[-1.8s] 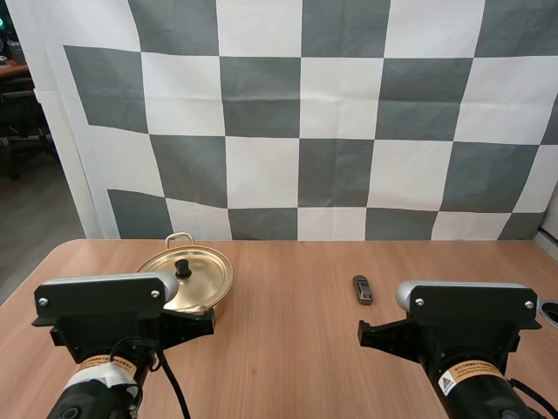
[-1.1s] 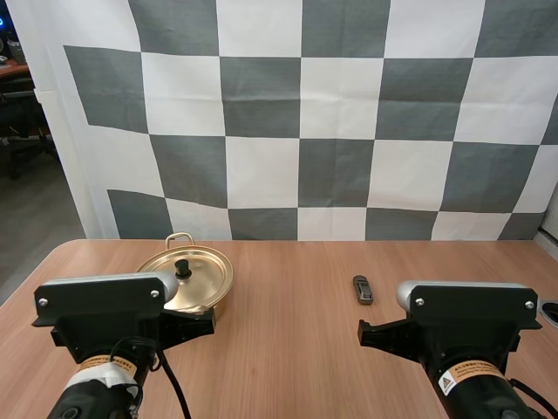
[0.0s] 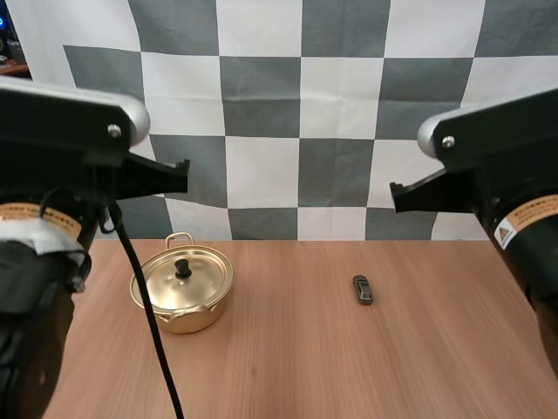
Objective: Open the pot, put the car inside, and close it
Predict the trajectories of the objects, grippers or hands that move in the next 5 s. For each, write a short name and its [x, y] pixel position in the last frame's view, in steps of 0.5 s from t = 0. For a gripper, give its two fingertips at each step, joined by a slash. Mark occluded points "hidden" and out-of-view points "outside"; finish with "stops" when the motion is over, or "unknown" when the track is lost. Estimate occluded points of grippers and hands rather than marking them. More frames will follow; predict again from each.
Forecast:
gold pot lid with black knob: [181, 278] [181, 278] [181, 278] [181, 278] [181, 278] [181, 278] [181, 278] [181, 278] [182, 275] [183, 272] [174, 184]
robot's left gripper: [110, 110]/[110, 110] [132, 90]/[132, 90] [133, 107]/[133, 107] [121, 168]/[166, 189] [153, 224]/[197, 238] [161, 257]/[203, 269] [165, 262]/[204, 274] [169, 267]/[205, 278] [170, 266]/[205, 278] [179, 270]/[194, 273] [170, 178]/[187, 182]
robot's right gripper: [465, 131]/[465, 131] [425, 117]/[425, 117] [429, 90]/[429, 90] [418, 95]/[419, 95] [417, 95]/[417, 95] [415, 95]/[415, 95] stops

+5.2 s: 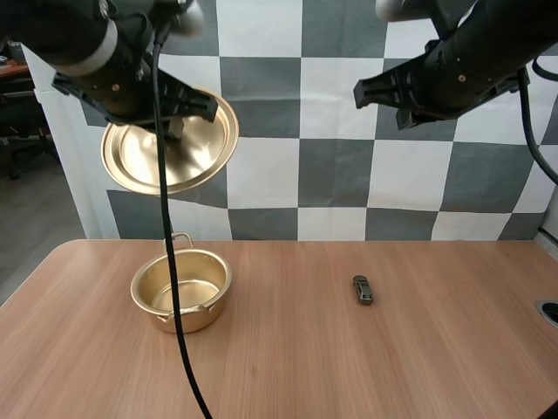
gold pot lid with black knob: [170, 141] [137, 90] [105, 39] [91, 18] [88, 18] [83, 20] [82, 20] [82, 20] [55, 13] [8, 4] [0, 4]
small dark gray toy car: [363, 290] [363, 290] [363, 290] [363, 290] [363, 290] [365, 289] [364, 289] [355, 283] [333, 233] [270, 187] [210, 223]
robot's left gripper: [166, 153]/[184, 157] outside outside outside outside outside outside outside outside outside outside
robot's right gripper: [410, 101]/[410, 101] [384, 223]/[384, 223] [373, 268]/[385, 266] [344, 266]/[381, 256] [350, 282]/[384, 268] [357, 298]/[391, 287] [354, 311]/[386, 301] [352, 314]/[368, 310] [331, 242]/[346, 238] [283, 181]/[298, 177] [207, 236]/[221, 229]

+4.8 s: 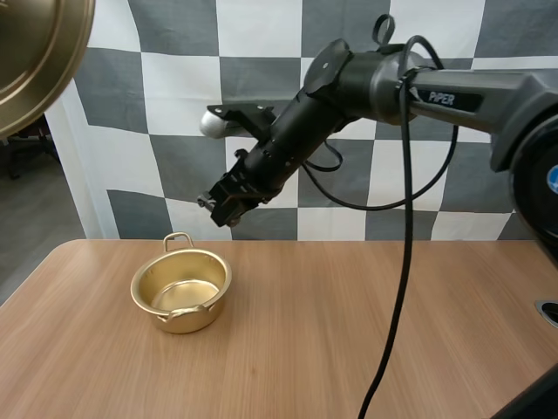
gold pot lid with black knob: [0, 4] [0, 4] [0, 5] [0, 6] [0, 6] [0, 6] [0, 6] [0, 6] [21, 36] [73, 111] [114, 168]
small dark gray toy car: [219, 210] [198, 242] [181, 269] [181, 273] [181, 278] [180, 281] [180, 291] [182, 303] stops
robot's left gripper: outside outside outside outside outside outside outside outside outside outside/[24, 78] [119, 150]/[142, 158]
robot's right gripper: [215, 221]/[229, 214] [200, 256]/[213, 249] [177, 273]/[189, 263] [176, 271]/[188, 262] [180, 287]/[192, 278] [181, 291]/[192, 283] [177, 291]/[189, 283] [167, 296]/[190, 279] [177, 273]/[201, 251] [229, 169]/[259, 146] [302, 61]/[347, 35]

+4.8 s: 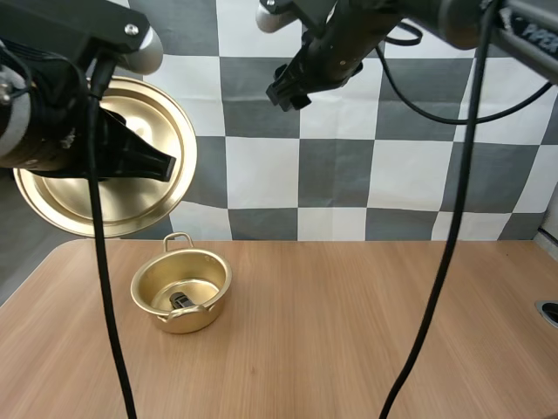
gold pot lid with black knob: [105, 156] [129, 187] [153, 217] [178, 247] [179, 259] [179, 271] [180, 278] [182, 277] stops
robot's left gripper: [95, 143]/[123, 152] [143, 178]/[163, 184] [165, 209]/[181, 214] [174, 236]/[189, 240] [177, 251]/[191, 255] [175, 270]/[189, 275] [175, 272]/[189, 276] [167, 269]/[197, 282] [166, 265]/[200, 278] [162, 206]/[194, 219] [177, 158]/[177, 158]
robot's right gripper: [284, 99]/[322, 77] [354, 6]/outside outside outside outside outside outside outside outside outside outside

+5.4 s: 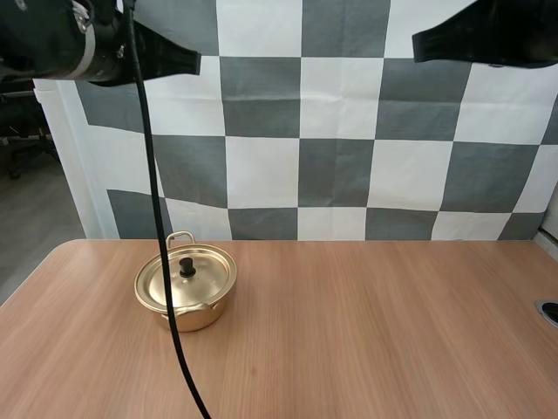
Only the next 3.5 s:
robot's left gripper: [144, 59]/[144, 59] [145, 72]/[145, 72] [130, 134]/[131, 134] [164, 254]/[164, 254] [178, 296]/[178, 296] stops
robot's right gripper: [485, 19]/[485, 19] [420, 114]/[421, 114] [411, 201]/[412, 201] [409, 257]/[409, 257] [417, 258]/[418, 258] [426, 295]/[426, 295] [427, 299]/[427, 299] [424, 299]/[424, 299]

